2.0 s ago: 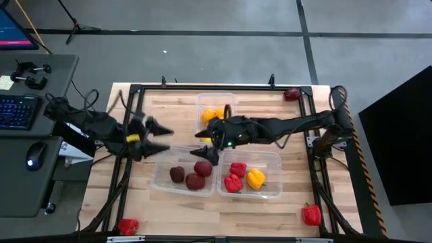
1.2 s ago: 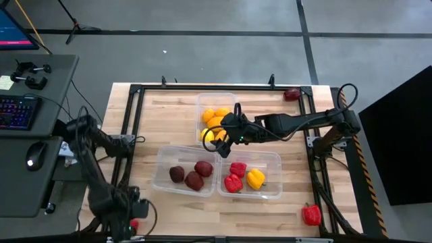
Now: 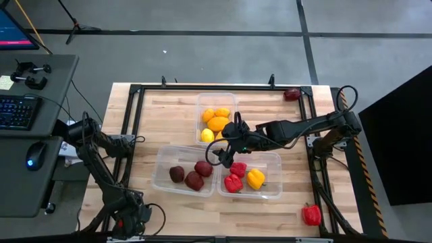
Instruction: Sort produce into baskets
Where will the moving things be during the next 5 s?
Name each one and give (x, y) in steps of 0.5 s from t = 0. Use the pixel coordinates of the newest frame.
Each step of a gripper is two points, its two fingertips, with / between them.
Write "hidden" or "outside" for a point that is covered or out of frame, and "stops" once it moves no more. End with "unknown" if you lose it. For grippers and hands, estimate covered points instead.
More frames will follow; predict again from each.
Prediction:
red bell pepper: (124, 223) hidden (136, 188) (137, 186) (137, 186) (146, 175) (198, 168) (233, 166) (236, 166) (232, 166) (232, 165)
robot's left gripper: (133, 208)/(126, 228) (145, 192)/(140, 211) (139, 179)/(138, 199) (134, 177)/(135, 195) (133, 176)/(134, 192) (140, 179)/(140, 189) (187, 157)/(188, 170) (234, 159)/(236, 171) (240, 154)/(241, 171) (210, 140)/(208, 160) (180, 119)/(184, 137)
robot's right gripper: (213, 151)/(222, 136) (213, 150)/(222, 135) (213, 149)/(222, 135) (213, 148)/(223, 134) (213, 148)/(223, 134) (213, 149)/(223, 135) (231, 134)/(242, 120) (242, 136)/(252, 121) (246, 146)/(256, 130) (254, 178)/(258, 163) (276, 224)/(287, 210)

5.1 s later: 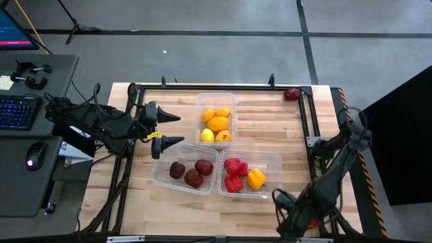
red bell pepper: (311, 215) hidden (313, 217) (287, 214) (262, 210) (244, 204) (255, 182) (267, 160) (264, 158) (264, 159) (261, 161)
robot's left gripper: (181, 119)/(184, 137) (181, 120)/(184, 139) (181, 120)/(184, 138) (181, 120)/(184, 138) (174, 119)/(175, 139) (166, 104)/(170, 123) (166, 115)/(170, 132) (185, 136)/(186, 153) (195, 142)/(191, 154) (193, 135)/(188, 148) (192, 136)/(187, 150)
robot's right gripper: (286, 233)/(298, 218) (308, 238)/(323, 226) (306, 225)/(322, 215) (291, 217)/(306, 208) (293, 240)/(300, 229) (233, 209)/(239, 195) (253, 181)/(261, 169) (260, 168)/(268, 161) stops

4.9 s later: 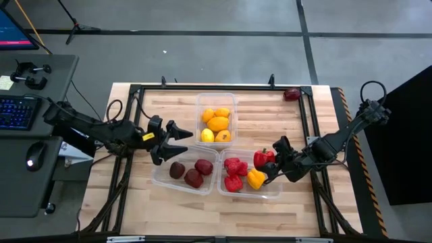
red bell pepper: (264, 159) (249, 170) (254, 170) stops
dark red apple: (292, 95) (292, 95) hidden hidden (292, 95) (292, 95) (292, 95) (275, 97) (258, 99) (241, 102) (209, 144)
robot's left gripper: (193, 135)/(188, 148) (180, 127)/(174, 140) (177, 116)/(175, 128) (189, 91)/(194, 95) (197, 67)/(204, 73) (189, 51)/(193, 54) (187, 51)/(192, 53) (188, 52)/(192, 53) (189, 52)/(190, 56) (202, 85)/(202, 92) (182, 84)/(181, 94)
robot's right gripper: (257, 167)/(266, 161) (254, 167)/(265, 163) (251, 137)/(261, 140) (280, 82)/(294, 89) (279, 86)/(293, 92) (290, 88)/(300, 98) (288, 89)/(298, 99) (285, 94)/(296, 101) (282, 94)/(290, 95) (238, 109)/(243, 104) (209, 154)/(210, 146)

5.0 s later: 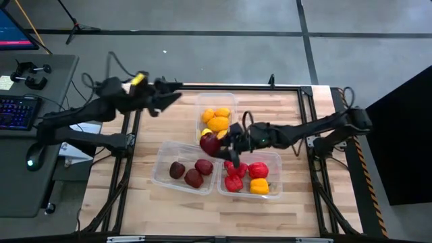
dark red apple: (210, 144) (197, 154) (191, 148) (192, 153) (199, 165) (202, 177) (202, 180) stops
robot's left gripper: (185, 85)/(184, 94) (178, 101)/(175, 114) (170, 113)/(161, 129) (173, 113)/(165, 129) (173, 115)/(164, 131) (160, 109)/(156, 127) (161, 117)/(157, 131) (165, 123)/(162, 134) (169, 124)/(167, 133) (172, 139)/(168, 145) (172, 139)/(168, 146)
robot's right gripper: (210, 152)/(211, 144) (197, 164)/(198, 157) (190, 158)/(193, 150) (192, 164)/(194, 155) (193, 159)/(198, 146) (213, 144)/(217, 129) (230, 142)/(238, 128) (239, 149)/(244, 135) (267, 138)/(272, 121) (284, 144)/(278, 132) (284, 140)/(277, 128)

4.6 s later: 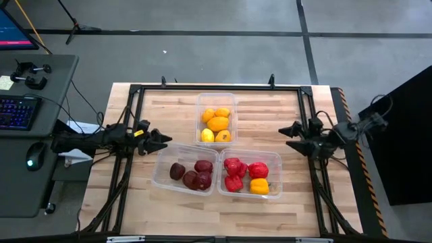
robot's right gripper: (286, 143)/(278, 131) (282, 137)/(276, 125) (275, 137)/(273, 124) (272, 143)/(270, 128) (275, 156)/(269, 141) stops

